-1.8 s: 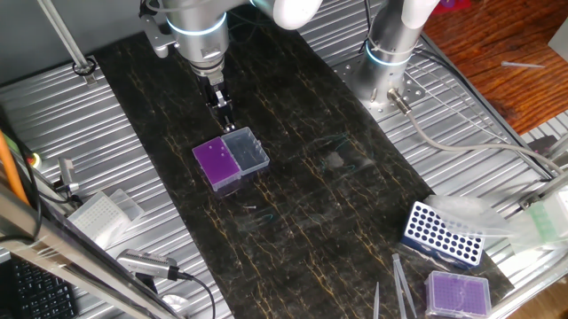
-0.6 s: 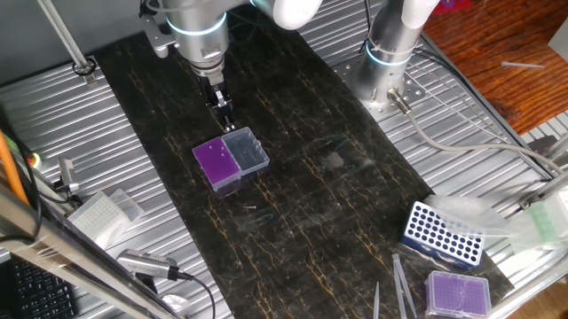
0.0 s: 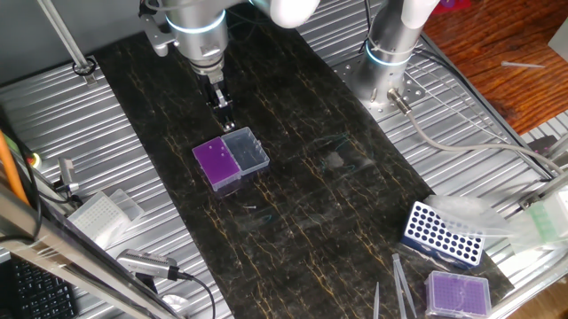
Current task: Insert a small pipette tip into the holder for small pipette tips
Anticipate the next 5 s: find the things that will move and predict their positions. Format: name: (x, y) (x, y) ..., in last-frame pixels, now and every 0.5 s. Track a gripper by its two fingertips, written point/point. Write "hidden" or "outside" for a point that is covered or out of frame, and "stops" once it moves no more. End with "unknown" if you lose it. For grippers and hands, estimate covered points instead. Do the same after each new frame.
gripper: (227, 128)/(211, 102) (221, 125)/(214, 110) (218, 119)/(217, 117) (219, 118)/(219, 118) (218, 130)/(218, 130) (213, 141)/(213, 141) (211, 148)/(211, 148) (212, 157)/(212, 157) (216, 163)/(216, 163) stops

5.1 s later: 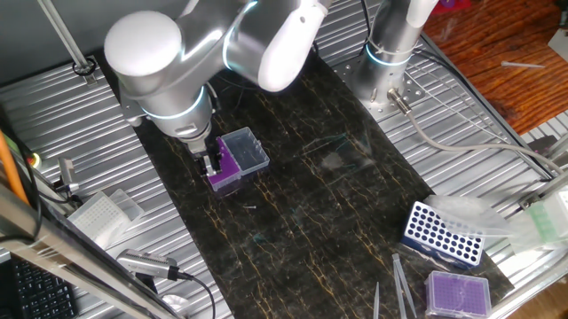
gripper: (215, 165)/(215, 165) (216, 165)/(216, 165) (215, 165)/(215, 165) (216, 165)/(216, 165) (219, 174)/(219, 174) (222, 192)/(222, 192) (226, 194)/(226, 194) (223, 196)/(223, 196) (221, 200)/(221, 200) stops

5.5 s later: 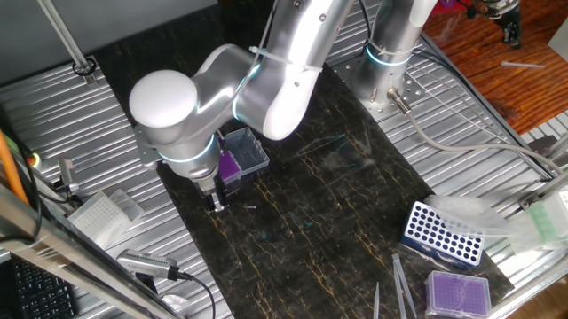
gripper: (221, 201)/(221, 201) (220, 203)/(220, 203) (228, 205)/(228, 205) (246, 206)/(246, 206) (252, 204)/(252, 204) (250, 207)/(250, 207) (250, 207)/(250, 207) (250, 207)/(250, 207) (252, 206)/(252, 206) stops

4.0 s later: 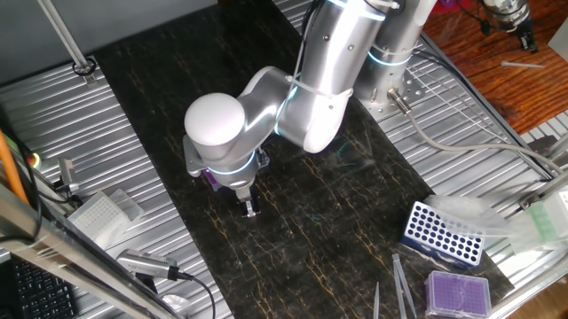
gripper: (252, 206)/(252, 206) (252, 207)/(252, 206) (254, 210)/(252, 203) (254, 210)/(252, 204) (254, 207)/(254, 207) (255, 210)/(253, 203) (255, 211)/(253, 204) (255, 208)/(254, 207) (254, 204)/(254, 203) (253, 197)/(252, 196) (250, 189)/(250, 188)

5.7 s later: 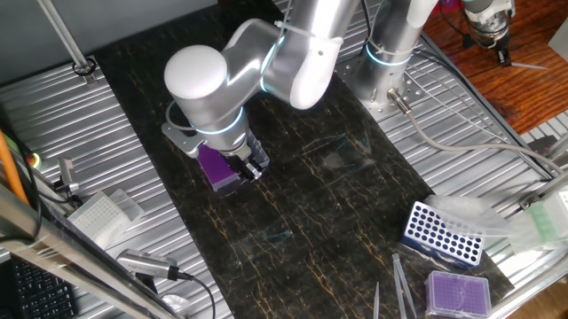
small clear pipette tip: hidden hidden hidden hidden hidden (240, 181) (242, 179) (244, 174) (244, 170) stops
long clear pipette tip: (526, 66) (528, 66) (530, 64) (529, 63) (524, 69) (529, 66) (532, 60) (534, 60) (537, 61) stops
gripper: (249, 178)/(248, 177) (249, 176)/(248, 176) (247, 177)/(247, 176) (246, 178)/(245, 177) (245, 178)/(244, 177) (244, 179)/(244, 178) (246, 176)/(246, 175) (248, 171)/(248, 170) (249, 168)/(249, 167) stops

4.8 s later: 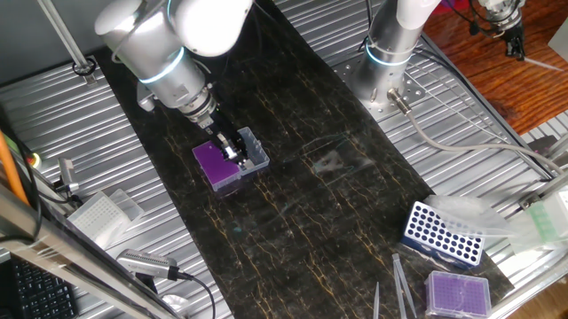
long clear pipette tip: (541, 64) (540, 53) (539, 42) (538, 30) (536, 17) (533, 10) (528, 13) stops
gripper: (250, 165)/(250, 164) (250, 165)/(249, 164) (247, 166)/(246, 166) (244, 168)/(243, 167) (241, 172)/(240, 171) (241, 176)/(240, 176) (241, 180)/(240, 179) stops

